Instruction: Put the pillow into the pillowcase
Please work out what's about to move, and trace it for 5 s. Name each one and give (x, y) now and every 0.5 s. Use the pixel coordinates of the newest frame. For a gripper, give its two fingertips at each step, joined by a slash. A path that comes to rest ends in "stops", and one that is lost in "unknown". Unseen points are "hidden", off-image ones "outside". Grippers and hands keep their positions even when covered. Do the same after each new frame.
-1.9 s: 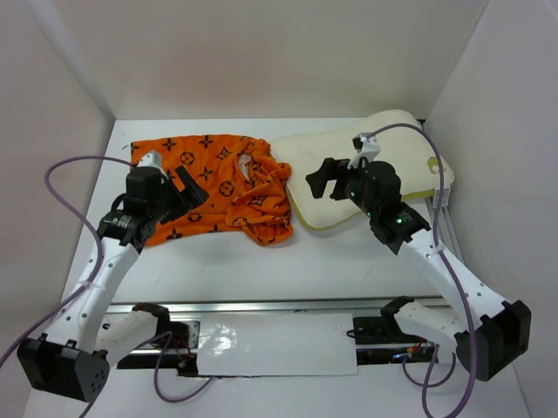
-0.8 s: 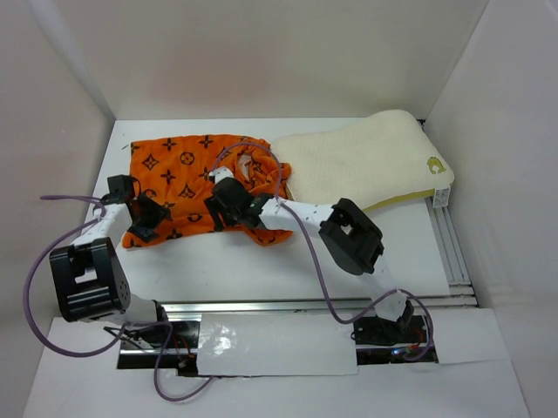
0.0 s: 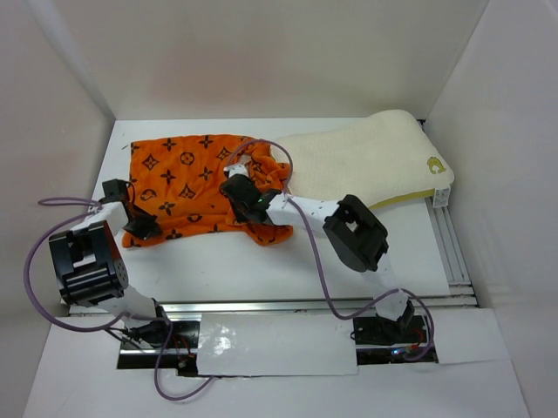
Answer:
orange patterned pillowcase: (210, 187) (210, 187) (210, 187) (210, 188) (212, 190) (218, 192) (218, 194) (219, 195) (220, 203) (224, 215) (224, 219)
robot's left gripper: (159, 232)/(159, 232) (152, 237)/(160, 222) (152, 236)/(162, 220) (162, 233)/(162, 233) (125, 242)/(125, 242) (142, 222)/(152, 207) (180, 230)/(202, 213) (186, 235)/(186, 235) (145, 243)/(145, 243) (138, 236)/(156, 213) (207, 188)/(228, 177)
robot's right gripper: (242, 212)/(242, 212) (226, 210)/(239, 203) (235, 218)/(243, 213) (246, 208)/(248, 207) (296, 204)/(296, 204) (342, 209)/(342, 209) (357, 205)/(357, 205) (345, 212)/(345, 212) (306, 249)/(306, 249) (295, 243)/(325, 234) (289, 209)/(306, 204)

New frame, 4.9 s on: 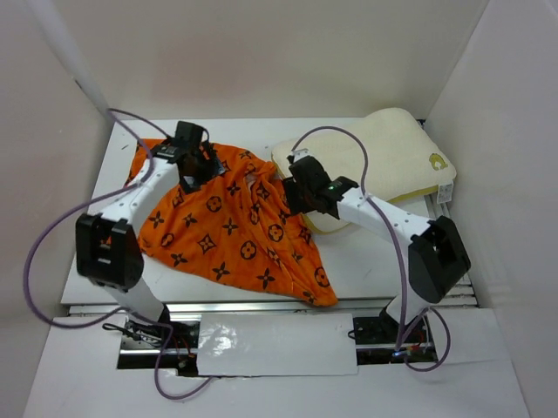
cream pillow with yellow trim: (363, 166) (363, 166) (363, 166) (363, 166) (363, 166) (363, 166) (338, 177) (337, 198) (338, 210) (338, 210) (340, 194)
robot's left gripper: (200, 189)/(222, 175) (242, 186)/(252, 182) (245, 190)/(245, 190) (246, 190)/(246, 190) (225, 194)/(225, 194) (230, 192)/(230, 192) (239, 186)/(239, 186) (239, 182)/(239, 182) (236, 188)/(236, 188) (240, 185)/(240, 185) (246, 177)/(246, 177)
robot's right gripper: (292, 207)/(309, 202) (293, 211)/(294, 211) (304, 178)/(304, 178) (309, 180)/(331, 177) (321, 181)/(348, 177) (321, 196)/(321, 196) (323, 173)/(323, 172) (312, 223)/(312, 223) (296, 230)/(320, 212) (280, 231)/(281, 230) (286, 198)/(286, 198)

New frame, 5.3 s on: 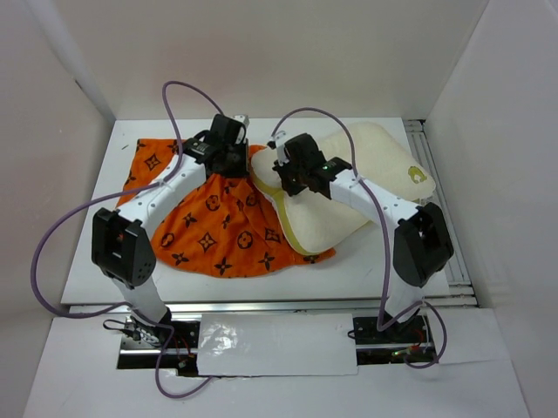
orange patterned pillowcase: (218, 211) (217, 211) (215, 210) (210, 206) (208, 205) (206, 205) (206, 204) (206, 204) (206, 204) (208, 191) (208, 189)
cream pillow with yellow trim: (341, 185) (333, 187) (331, 187) (331, 182) (330, 180) (328, 181) (328, 182) (327, 187) (326, 192) (328, 199) (327, 198)
robot's left gripper: (248, 175)/(248, 175) (250, 168)/(250, 168) (263, 157)/(263, 157) (285, 157)/(285, 157) (281, 163)/(284, 163) (243, 153)/(267, 152) (238, 137)/(261, 137) (259, 144)/(259, 144) (279, 141)/(279, 141) (300, 140)/(320, 148) (262, 137)/(285, 139)
robot's right gripper: (285, 186)/(285, 186) (274, 201)/(274, 201) (261, 197)/(261, 197) (265, 172)/(265, 172) (260, 175)/(267, 171) (278, 171)/(299, 164) (281, 173)/(304, 167) (286, 176)/(289, 175) (288, 182)/(288, 182) (296, 178)/(296, 178) (287, 183)/(312, 169)

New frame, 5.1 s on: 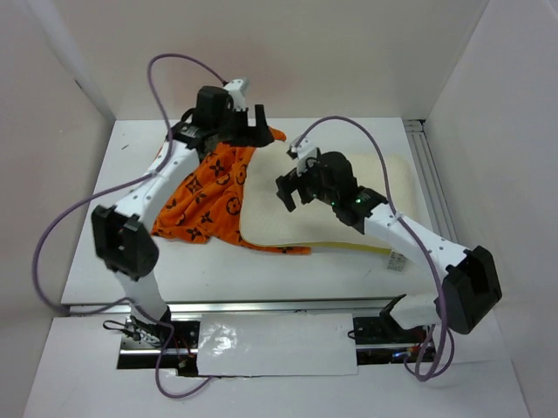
cream pillow with yellow trim: (327, 198) (331, 195) (338, 189) (348, 186) (345, 188) (339, 192) (334, 197) stops
robot's left gripper: (249, 139)/(274, 140) (217, 207)/(242, 202) (236, 203)/(254, 200) (249, 201)/(270, 198) (256, 198)/(256, 198) (248, 190)/(248, 190) (263, 198)/(263, 198) (244, 212)/(271, 211) (247, 147)/(272, 146) (253, 154)/(262, 154) (259, 152)/(259, 152)
robot's right gripper: (277, 194)/(301, 175) (273, 219)/(275, 217) (289, 194)/(289, 194) (296, 188)/(296, 188) (295, 187)/(295, 187) (286, 191)/(286, 191) (268, 196)/(268, 196) (275, 189)/(297, 185) (296, 151)/(317, 145) (285, 152)/(302, 142) (284, 153)/(284, 152)

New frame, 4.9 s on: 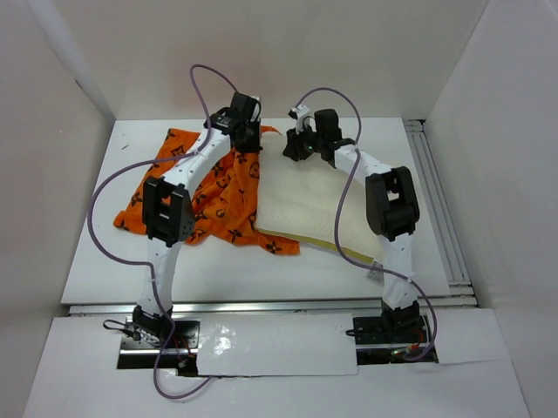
cream pillow with yellow trim: (333, 200) (333, 202) (332, 203) (332, 204) (330, 207) (329, 212) (329, 215) stops
robot's left gripper: (258, 152)/(258, 152) (258, 155)/(258, 155) (244, 149)/(264, 148) (255, 158)/(255, 158) (254, 151)/(254, 151) (265, 142)/(265, 142) (288, 150)/(288, 150) (297, 160)/(297, 160) (260, 183)/(288, 186) (226, 255)/(255, 256) (247, 250)/(248, 250)
robot's right gripper: (283, 154)/(288, 150) (286, 154)/(286, 154) (287, 154)/(287, 154) (287, 154)/(287, 154) (284, 158)/(284, 158) (279, 167)/(279, 167) (281, 161)/(281, 161) (291, 161)/(315, 164) (315, 173)/(344, 169) (278, 247)/(300, 227) (282, 239)/(297, 226)

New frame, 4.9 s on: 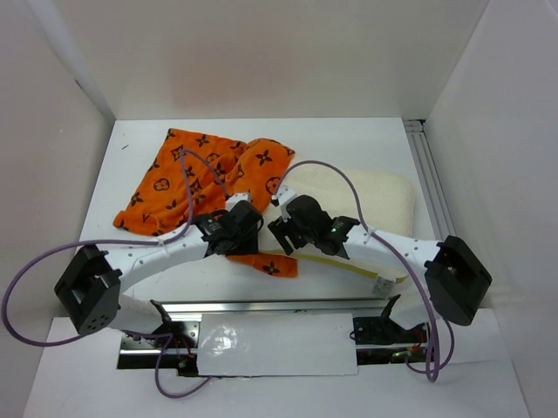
orange patterned pillowcase: (208, 195) (207, 195) (206, 194) (208, 204) (208, 205) (208, 205) (208, 204) (208, 204) (218, 194) (235, 197) (239, 204)
cream pillow with yellow trim: (330, 219) (328, 218) (312, 211) (314, 219) (313, 219) (313, 219) (313, 219) (314, 218) (320, 210) (322, 213) (321, 217)
robot's left gripper: (237, 249)/(254, 248) (253, 246)/(253, 246) (282, 235)/(282, 235) (282, 259)/(296, 262) (252, 225)/(283, 226) (258, 157)/(283, 162) (259, 163)/(271, 168) (268, 166)/(268, 166) (288, 143)/(288, 143) (322, 156)/(322, 156) (332, 166)/(332, 166)
robot's right gripper: (281, 241)/(299, 225) (286, 228)/(286, 228) (273, 201)/(273, 201) (266, 231)/(281, 224) (307, 183)/(335, 181) (322, 170)/(345, 163) (310, 170)/(328, 157) (306, 176)/(306, 176) (309, 161)/(309, 161) stops

